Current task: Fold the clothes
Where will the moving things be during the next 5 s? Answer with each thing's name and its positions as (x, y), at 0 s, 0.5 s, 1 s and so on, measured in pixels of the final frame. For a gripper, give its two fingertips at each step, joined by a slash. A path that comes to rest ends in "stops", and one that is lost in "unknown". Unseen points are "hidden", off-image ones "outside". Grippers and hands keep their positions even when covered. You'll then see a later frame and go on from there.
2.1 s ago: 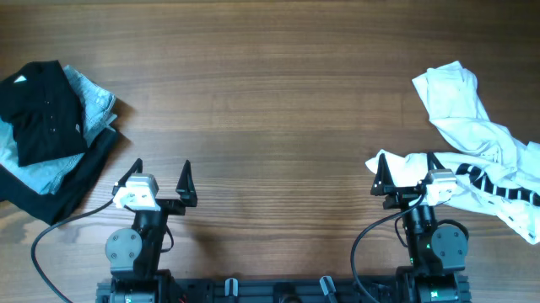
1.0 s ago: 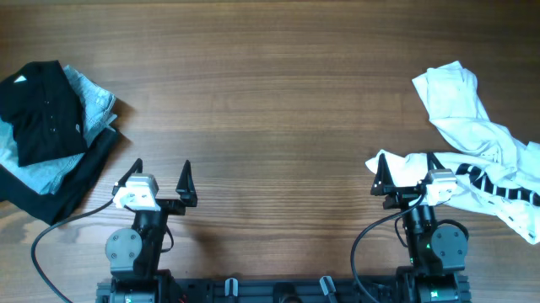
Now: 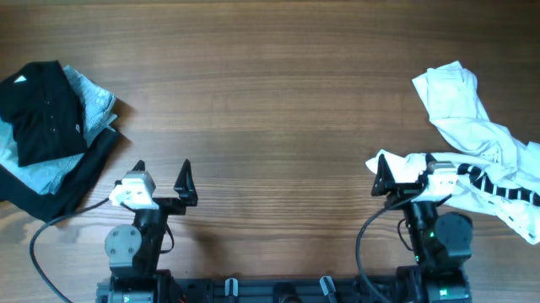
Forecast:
white Puma T-shirt: (479, 160) (479, 160) (479, 160) (398, 155) (371, 152) (369, 152) (330, 141) (253, 122) (245, 120) (242, 120) (234, 119)
robot's left gripper: (143, 162)/(185, 161) (144, 157)/(186, 147) (149, 159)/(189, 147) (156, 138)/(195, 130) (183, 126)/(219, 124) (246, 142)/(268, 139) (227, 121)/(227, 121) (173, 138)/(201, 117) (217, 147)/(253, 150) (232, 166)/(232, 166) (188, 152)/(190, 152)
robot's right gripper: (382, 150)/(425, 152) (372, 142)/(413, 146) (379, 162)/(395, 167) (293, 133)/(298, 132) (321, 118)/(357, 119) (354, 124)/(391, 133) (379, 130)/(420, 142) (378, 124)/(417, 139) (372, 126)/(410, 140) (372, 126)/(410, 141) (349, 134)/(383, 144)

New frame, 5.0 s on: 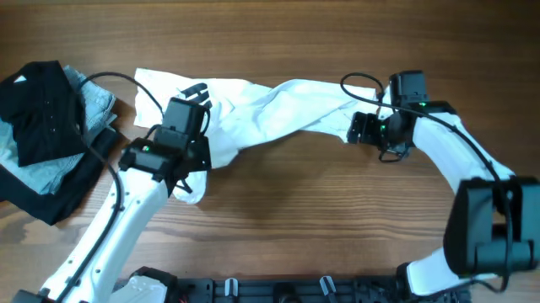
white Puma T-shirt: (234, 119) (235, 121) (235, 121) (246, 118) (265, 111) (268, 110) (294, 109) (309, 104) (302, 73) (294, 62) (290, 80)
robot's left gripper: (188, 152)/(190, 152) (188, 152)/(193, 152) (187, 158)/(210, 155) (192, 161)/(192, 161) (131, 98)/(131, 98) (119, 88)/(119, 88) (78, 56)/(78, 56) (130, 23)/(130, 23) outside (155, 33)/(155, 33) (193, 136)/(193, 136)
robot's right gripper: (349, 134)/(383, 144) (341, 122)/(361, 132) (342, 129)/(358, 138) (350, 137)/(350, 137) (431, 91)/(432, 91) (439, 97)/(440, 97) (532, 23)/(532, 23) (482, 16)/(483, 16) outside (473, 26)/(474, 26) (434, 115)/(434, 115)

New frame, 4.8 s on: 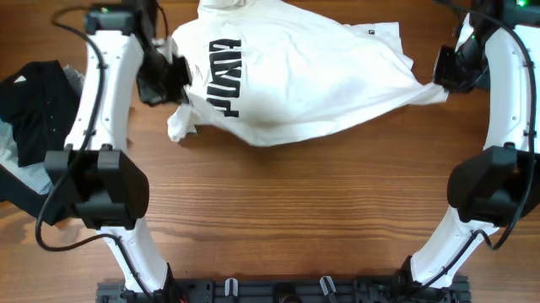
white Puma T-shirt: (290, 73) (292, 92) (300, 110) (297, 107) (295, 103) (294, 101) stops
robot's left gripper: (187, 104)/(187, 104) (191, 162)/(191, 162) (177, 179)/(177, 179) (165, 144)/(165, 144) (169, 123)/(169, 123) (166, 123)/(167, 123) (166, 125)/(168, 124) (166, 125)/(168, 124) (160, 123)/(160, 123) (156, 119)/(168, 111) (158, 173)/(170, 166)
robot's right gripper: (446, 89)/(446, 89) (428, 154)/(428, 154) (456, 178)/(456, 178) (443, 139)/(443, 139) (437, 98)/(441, 101) (423, 109)/(433, 114) (413, 103)/(426, 109) (409, 105)/(417, 110) (421, 93)/(421, 93) (414, 90)/(432, 100) (411, 126)/(421, 131)

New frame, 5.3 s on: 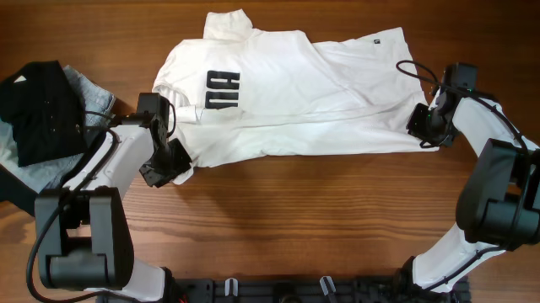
white Puma T-shirt: (292, 98) (289, 100) (282, 104) (294, 112) (309, 120) (310, 120) (310, 120) (310, 120) (310, 120) (310, 120) (317, 123)
robot's left gripper: (167, 179)/(181, 171) (158, 182)/(158, 182) (138, 178)/(139, 178) (140, 178)/(141, 177) (143, 185)/(143, 185) (169, 183)/(184, 177) (178, 190)/(178, 190) (174, 181)/(187, 174) (184, 173)/(194, 168) (175, 173)/(175, 173) (177, 172)/(177, 172)
robot's right gripper: (412, 131)/(422, 136) (425, 139)/(426, 139) (416, 138)/(429, 144) (412, 148)/(413, 148) (456, 166)/(456, 166) (456, 165)/(457, 165) (456, 165)/(457, 165) (456, 164)/(457, 165) (455, 164)/(456, 164) (455, 164)/(456, 164) (463, 179)/(464, 179)

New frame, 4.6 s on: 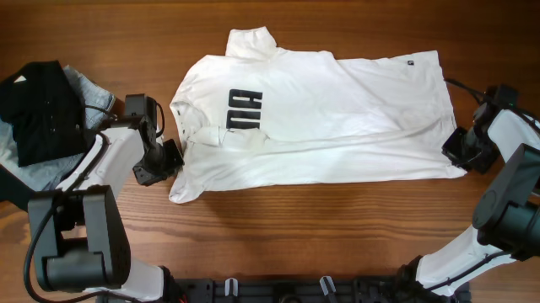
white Puma T-shirt: (310, 120) (319, 124) (321, 125) (321, 125) (317, 131) (314, 136) stops
robot's left gripper: (169, 173)/(169, 173) (176, 166)/(177, 166) (182, 115)/(196, 111) (194, 152)/(205, 148) (196, 175)/(196, 175) (167, 152)/(205, 141) (179, 62)/(216, 59) (225, 55)/(251, 58) (233, 60)/(234, 60) (229, 69)/(229, 69) (229, 71)/(229, 71)
robot's right gripper: (455, 164)/(456, 165) (466, 176)/(467, 176) (451, 115)/(474, 133) (446, 114)/(470, 131) (445, 118)/(469, 134) (445, 118)/(470, 135) (445, 118)/(469, 135) (445, 118)/(469, 135) (425, 110)/(452, 123) (417, 51)/(444, 62) (415, 61)/(433, 67)

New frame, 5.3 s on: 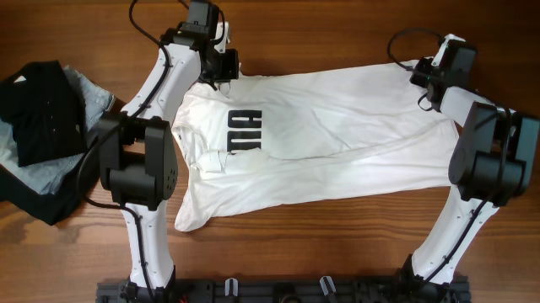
white Puma T-shirt: (314, 139) (313, 149) (314, 163) (313, 167) (312, 167) (312, 167) (312, 167) (313, 164) (316, 160) (317, 173) (317, 174)
robot's left gripper: (228, 73)/(229, 73) (223, 93)/(223, 93) (221, 130)/(221, 130) (231, 129)/(231, 129) (234, 125)/(235, 125) (234, 124)/(235, 124) (234, 124)/(236, 124) (234, 124)/(236, 124) (230, 129)/(230, 129) (246, 159)/(246, 159) (238, 156)/(239, 156)
robot's right gripper: (427, 67)/(428, 67) (454, 87)/(457, 88) (450, 118)/(460, 121) (411, 104)/(428, 109) (402, 111)/(417, 115) (410, 90)/(430, 96) (407, 92)/(427, 98) (420, 99)/(423, 100) (447, 95)/(447, 95) (461, 117)/(462, 118) (468, 134)/(471, 134)

